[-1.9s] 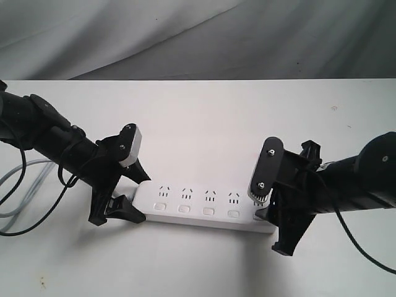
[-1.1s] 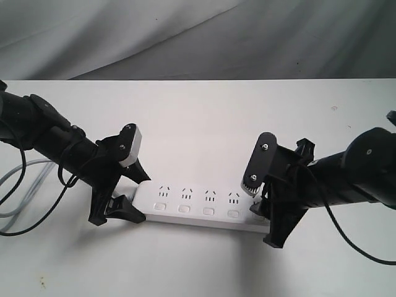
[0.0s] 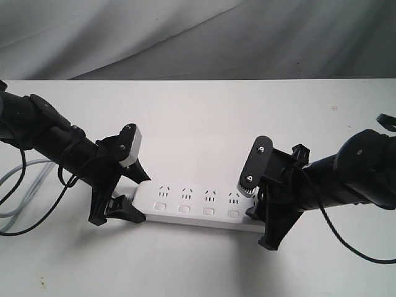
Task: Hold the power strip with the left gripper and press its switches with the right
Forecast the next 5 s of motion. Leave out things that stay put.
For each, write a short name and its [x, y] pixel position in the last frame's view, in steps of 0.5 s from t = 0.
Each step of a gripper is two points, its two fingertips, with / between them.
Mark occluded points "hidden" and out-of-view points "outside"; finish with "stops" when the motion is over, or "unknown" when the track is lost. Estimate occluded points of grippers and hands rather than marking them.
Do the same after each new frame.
robot's right gripper: [251, 219]/[261, 191] [251, 220]/[261, 193] [253, 222]/[263, 195] [254, 217]/[265, 190] [264, 142]/[274, 125] [322, 140]/[322, 140] outside outside outside outside outside

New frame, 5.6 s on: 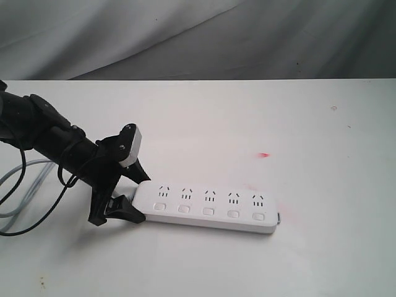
robot's left gripper: [150, 186]/[145, 221] [151, 187]/[145, 221] [151, 188]/[145, 222] [149, 182]/[144, 224] [29, 56]/[47, 60] outside outside outside outside outside outside

